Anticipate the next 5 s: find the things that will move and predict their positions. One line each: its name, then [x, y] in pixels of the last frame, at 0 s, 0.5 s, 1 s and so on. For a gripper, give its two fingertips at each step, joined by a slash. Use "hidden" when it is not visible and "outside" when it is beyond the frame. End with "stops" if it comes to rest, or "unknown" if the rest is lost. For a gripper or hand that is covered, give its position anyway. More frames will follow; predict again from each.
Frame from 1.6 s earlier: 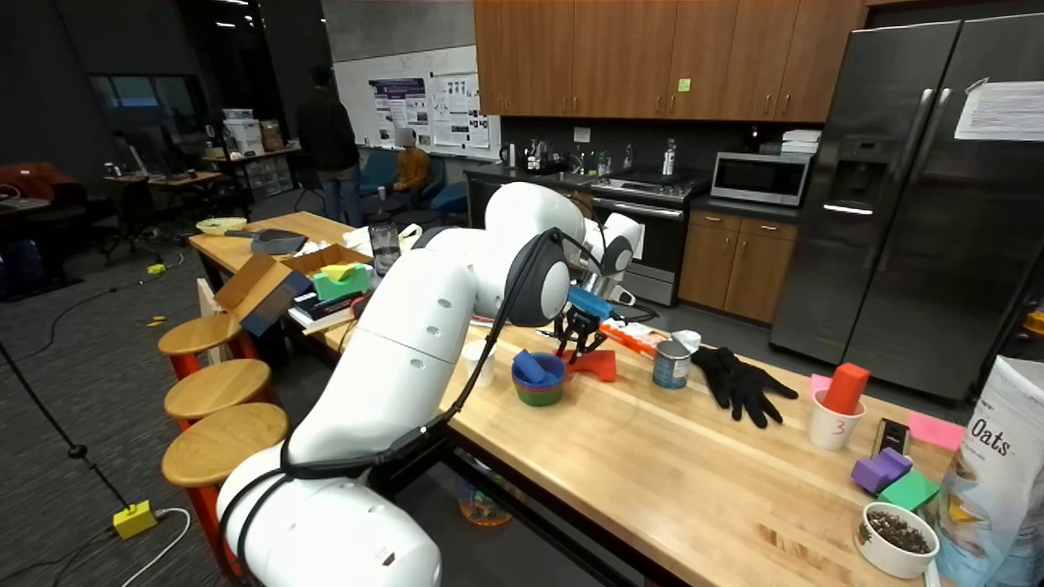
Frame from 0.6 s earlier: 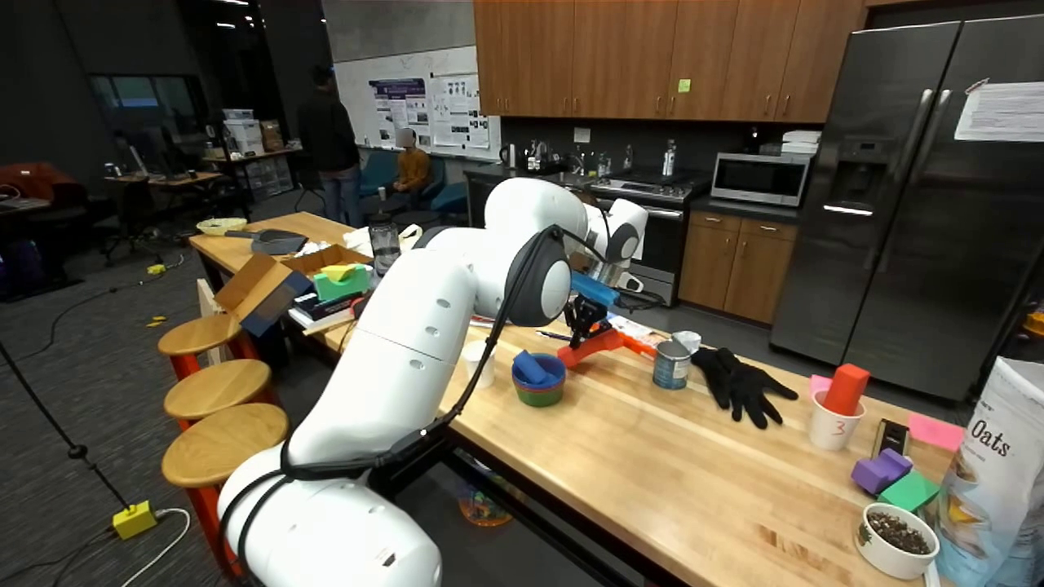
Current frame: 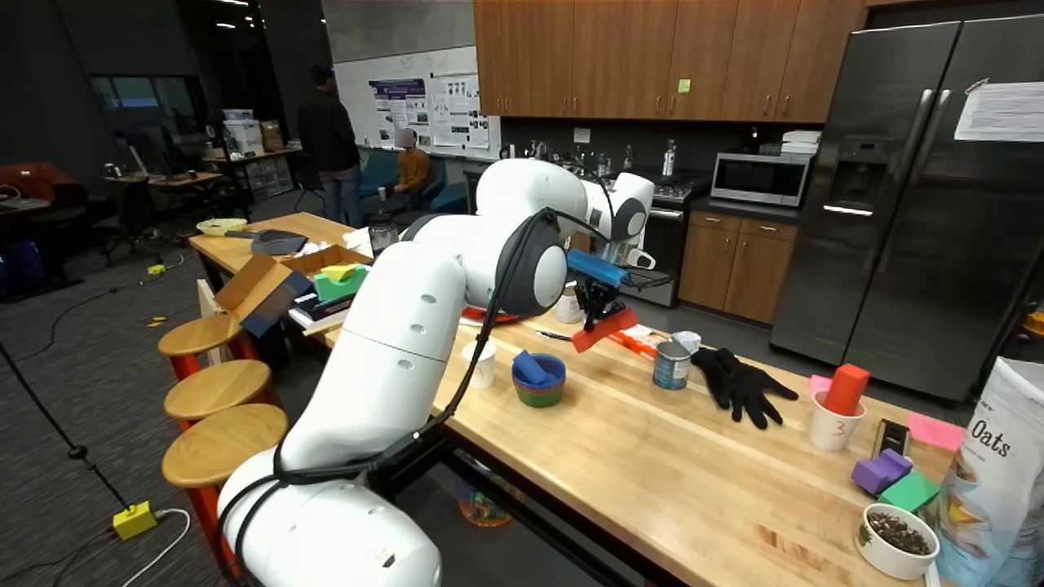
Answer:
red arch block: [605, 329] [587, 327] [570, 324] [551, 323] [521, 343] [514, 355] [520, 350] [524, 349] [528, 350] stops
stack of colorful bowls: [538, 380] [538, 380] [538, 380] [538, 380] [538, 380] [538, 380] [538, 380] [538, 380] [541, 375] [549, 368] [556, 366]
blue block: [532, 369] [532, 369] [532, 369] [532, 369] [532, 369] [533, 370] [533, 370] [534, 369] [539, 365] [549, 360] [560, 359]
gripper: [589, 330]/[588, 330] [591, 320]/[590, 320] [574, 314]/[573, 314] [533, 325]/[533, 325] [501, 343]/[500, 342] [497, 355]/[497, 354] [505, 351]/[504, 350] [506, 349]/[505, 348] [513, 351]/[513, 350] [514, 355]/[509, 349] [520, 373]/[503, 353]

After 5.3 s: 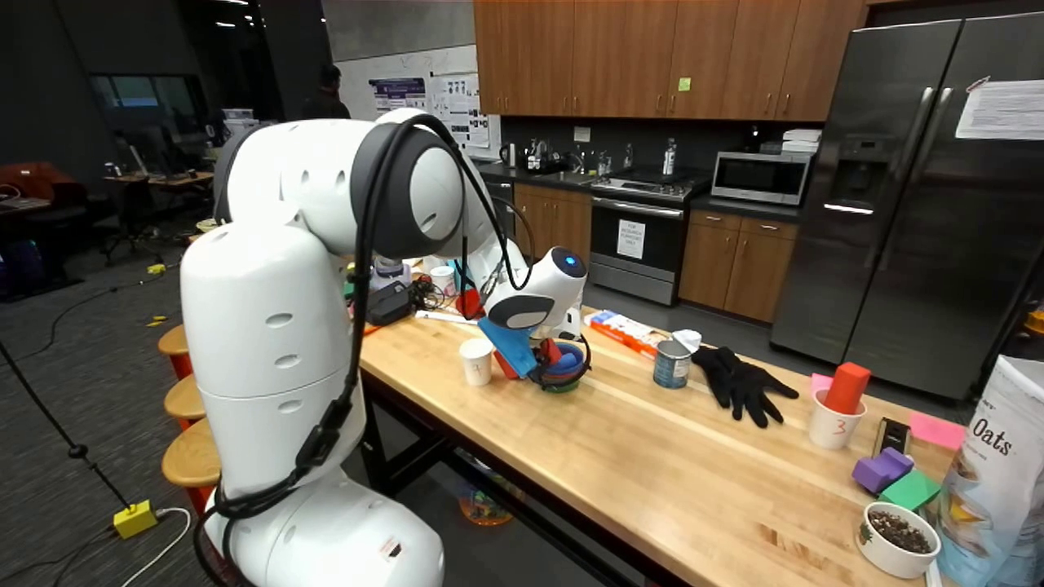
gripper: [523, 377]/[500, 349] [520, 376]/[497, 348] [500, 380]/[478, 351] [496, 373]/[474, 344] [505, 361]/[483, 331] [505, 362]/[484, 332] [507, 363]/[486, 333] [512, 365]/[491, 336] stops

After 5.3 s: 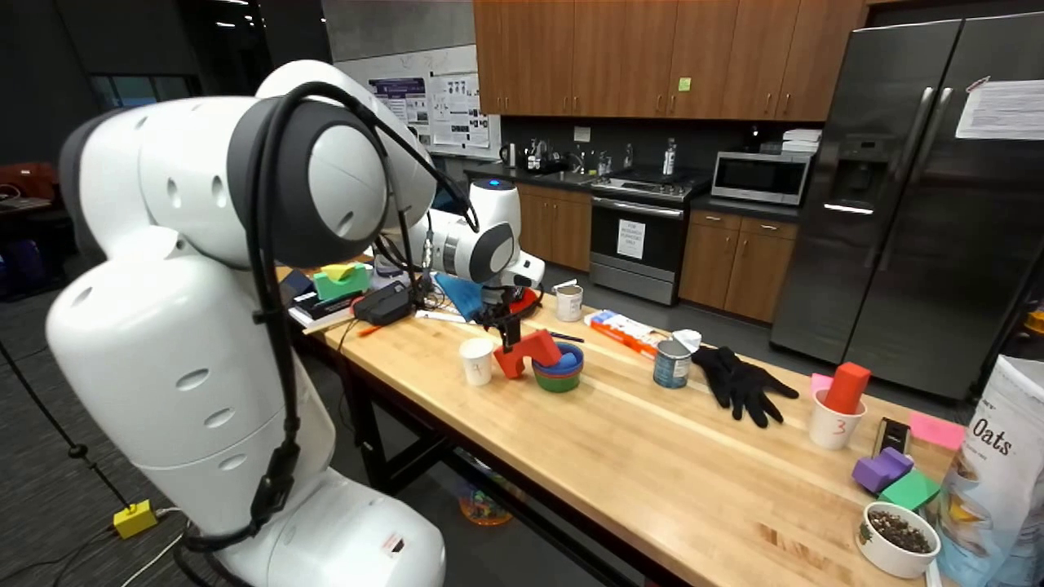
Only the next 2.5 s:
gripper: [508, 352]/[489, 328] [486, 340]/[465, 320] [451, 337]/[429, 321] [419, 344]/[398, 327] [406, 342]/[384, 321] [406, 343]/[384, 322]

